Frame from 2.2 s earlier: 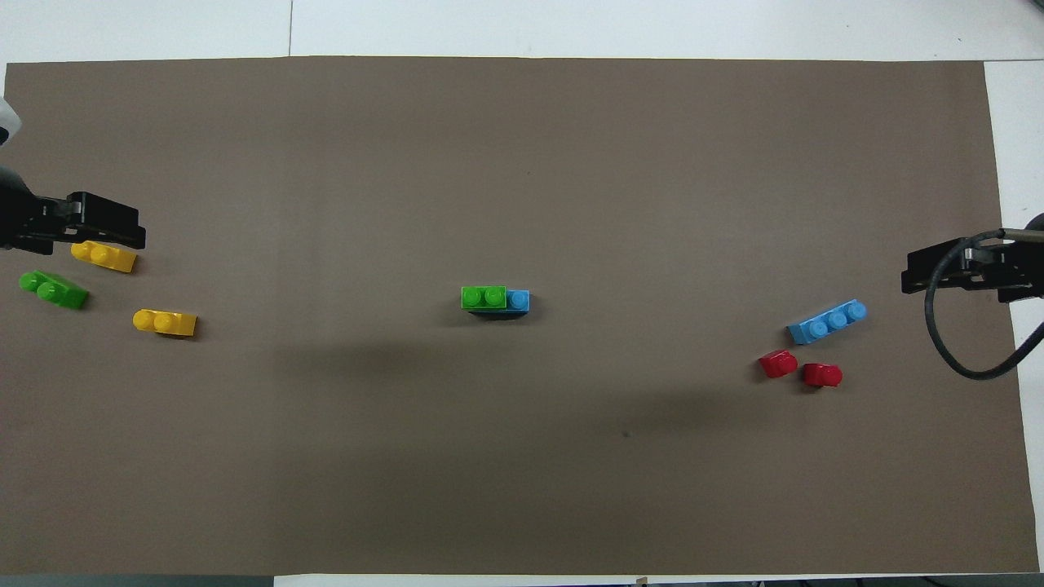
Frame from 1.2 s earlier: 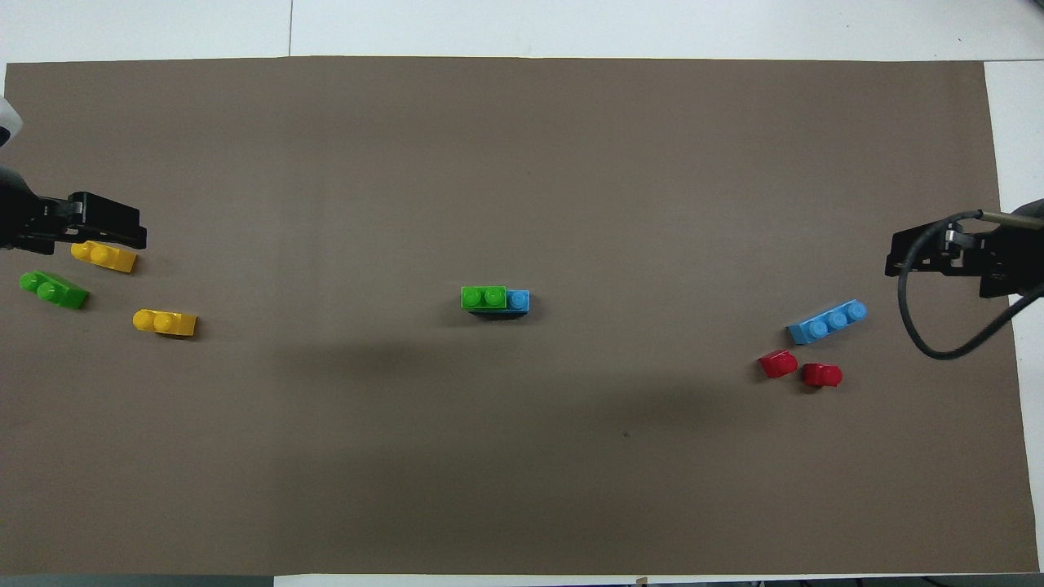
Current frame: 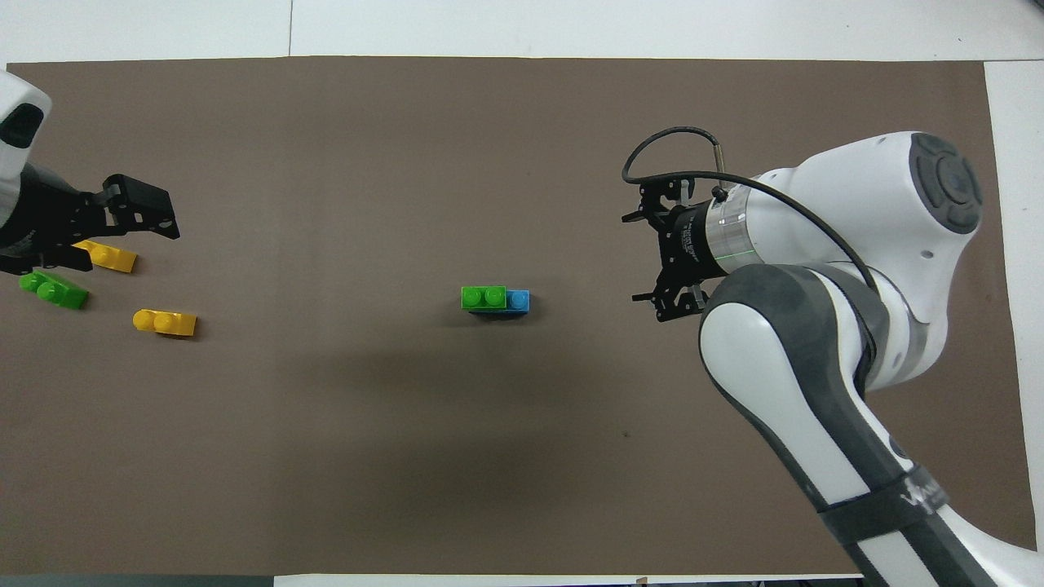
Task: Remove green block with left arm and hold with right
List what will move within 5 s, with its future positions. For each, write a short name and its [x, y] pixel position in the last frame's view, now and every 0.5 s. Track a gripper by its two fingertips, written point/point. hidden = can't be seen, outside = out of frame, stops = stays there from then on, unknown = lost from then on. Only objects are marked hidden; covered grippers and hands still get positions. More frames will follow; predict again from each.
robot's left gripper: [166, 227]/[85, 258] [270, 242]/[213, 301] [372, 254]/[351, 326] [428, 261]/[429, 328] [452, 269]/[463, 331] [453, 268]/[467, 326] [456, 265]/[468, 323] [464, 266]/[476, 319] [471, 273]/[480, 316] [476, 282]/[480, 303] [460, 271]/[464, 293]
robot's right gripper: [638, 293]/[628, 222] [592, 313]/[582, 248] [548, 323]/[539, 263] [537, 324]/[529, 267] [529, 327]/[521, 271] [519, 310]/[516, 289] [523, 307]/[520, 286] stops

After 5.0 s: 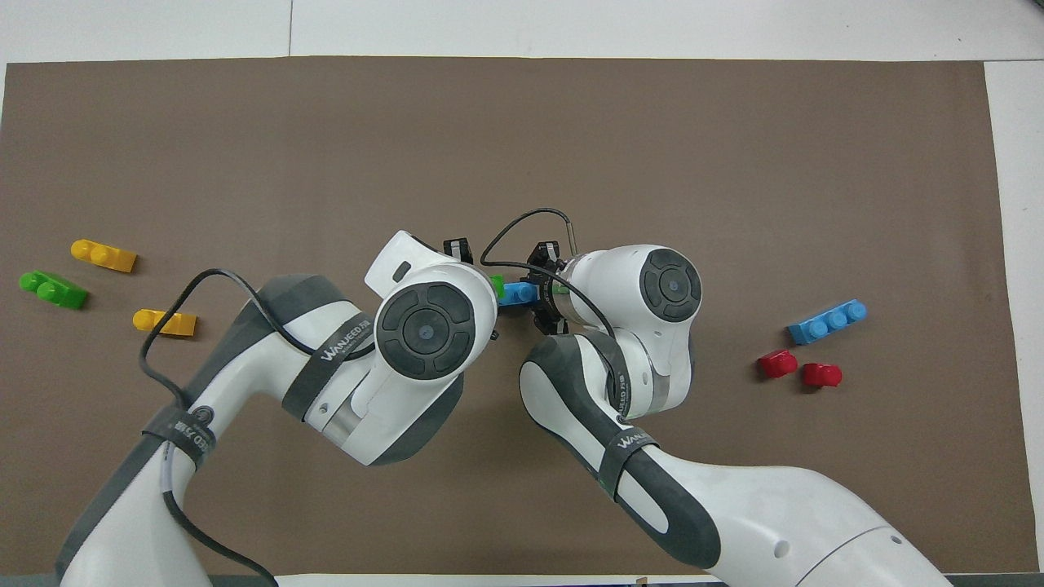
green block: [481, 289] [387, 255] [264, 243] [215, 254] [217, 254] [216, 253] [200, 259] stops
long blue block: [507, 295] [560, 267] [741, 247] [765, 259] stops
robot's left gripper: [463, 272]/[467, 294] [368, 237]/[369, 260] [254, 225]/[250, 247] [207, 235]/[199, 256] [210, 235]/[202, 254] [213, 232]/[203, 250] [209, 224]/[185, 258] [198, 207]/[166, 254] [179, 195]/[141, 243] [147, 201]/[87, 239] [114, 205]/[37, 230]
robot's right gripper: [528, 301]/[525, 280] [593, 267]/[588, 245] [762, 250]/[757, 228] [782, 267]/[777, 246] [785, 266]/[781, 245] [785, 269]/[781, 246] [798, 278]/[785, 220] [898, 254]/[851, 198] [1019, 260]/[933, 238] [1020, 254]/[928, 248] [1017, 254]/[925, 249]

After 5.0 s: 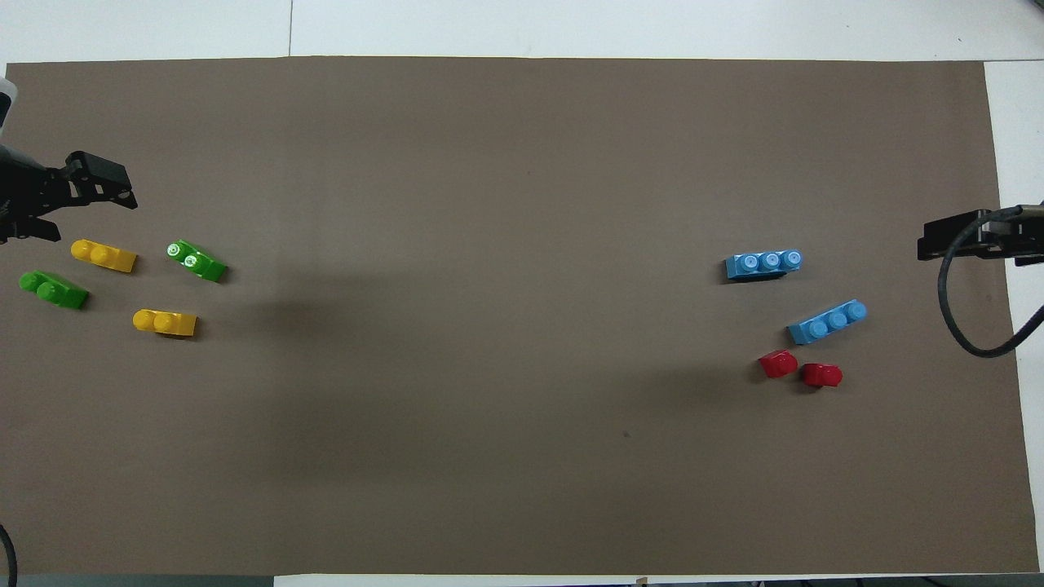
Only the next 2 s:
robot's left gripper: [116, 202]/[40, 229] [93, 234]/[3, 247] stops
robot's right gripper: [1017, 254]/[925, 249] [1008, 260]/[918, 254] [999, 269]/[910, 263] [998, 279]/[909, 272] [1002, 279]/[912, 273]

